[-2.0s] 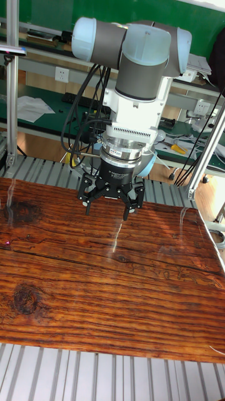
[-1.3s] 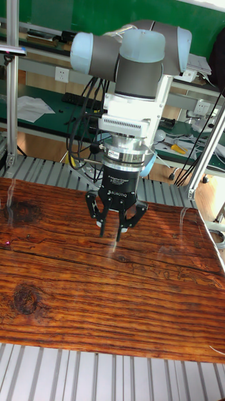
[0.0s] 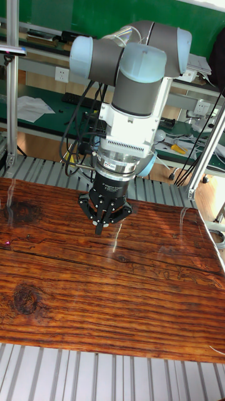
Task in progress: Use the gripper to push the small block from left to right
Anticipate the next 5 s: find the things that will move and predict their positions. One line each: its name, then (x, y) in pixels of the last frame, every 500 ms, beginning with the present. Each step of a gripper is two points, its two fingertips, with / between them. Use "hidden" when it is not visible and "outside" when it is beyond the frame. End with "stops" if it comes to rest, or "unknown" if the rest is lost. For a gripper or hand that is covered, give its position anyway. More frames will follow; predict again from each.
black two-finger gripper: (97, 234)/(100, 235) (99, 234)/(102, 235) (101, 237)/(104, 238) (103, 239)/(106, 240) (100, 245)/(104, 245) (83, 253)/(87, 253) (56, 265)/(59, 265) (41, 278)/(44, 278) (31, 286)/(34, 287) outside outside

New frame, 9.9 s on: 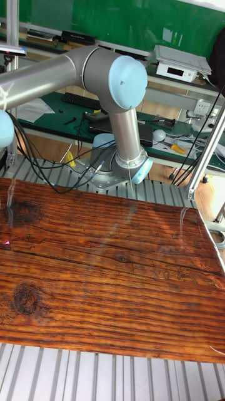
light wooden cube: hidden hidden hidden (2, 311) (12, 314) (21, 317) (31, 316) (44, 315) (57, 315) (69, 315) (82, 315)
black two-finger gripper: outside outside outside outside outside (1, 313)/(4, 313) (11, 312)/(15, 312) (24, 311)/(28, 311) (38, 310)/(41, 310) (51, 310)/(54, 311) (65, 310)/(68, 311)

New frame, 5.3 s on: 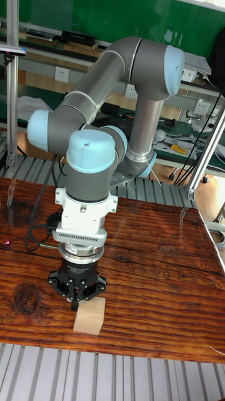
light wooden cube: (90, 315) (99, 315) (108, 314) (115, 314) (121, 314) (129, 316) (136, 317) (141, 317) (146, 317) stops
black two-finger gripper: (72, 310)/(76, 311) (82, 309)/(85, 310) (91, 308)/(95, 309) (99, 307)/(103, 307) (106, 306)/(109, 306) (114, 310)/(117, 310) (121, 313)/(124, 313) (127, 313)/(130, 312) (133, 312)/(136, 311) (118, 313)/(122, 312) (101, 313)/(104, 314)

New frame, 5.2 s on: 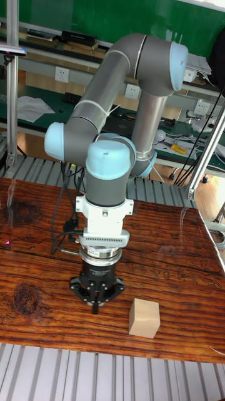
light wooden cube: (144, 318) (144, 318) (144, 318) (144, 318) (144, 318) (144, 318) (144, 318) (144, 318) (146, 319) (149, 320) (154, 320)
black two-finger gripper: (94, 314)/(97, 314) (80, 311)/(83, 312) (72, 310)/(75, 310) (73, 309)/(76, 310) (80, 310)/(84, 310) (97, 312)/(100, 313) (111, 314)/(114, 315) (123, 315)/(126, 316) (129, 316)/(132, 317) (132, 316)/(136, 317) (137, 317)/(141, 318)

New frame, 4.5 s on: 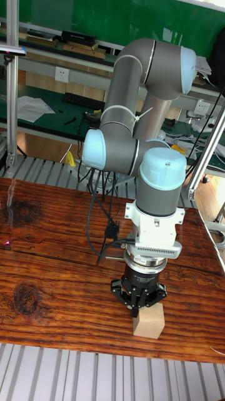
light wooden cube: (149, 320) (154, 320) (159, 321) (167, 322) (175, 323) (181, 325) (185, 326) (186, 327) (188, 327) stops
black two-finger gripper: (132, 316)/(136, 317) (137, 317)/(141, 318) (143, 317)/(147, 318) (151, 318)/(155, 319) (159, 318)/(163, 319) (166, 320)/(169, 320) (170, 321)/(174, 322) (171, 323)/(175, 324) (173, 325)/(176, 326) (173, 326)/(176, 327) (167, 325)/(171, 326)

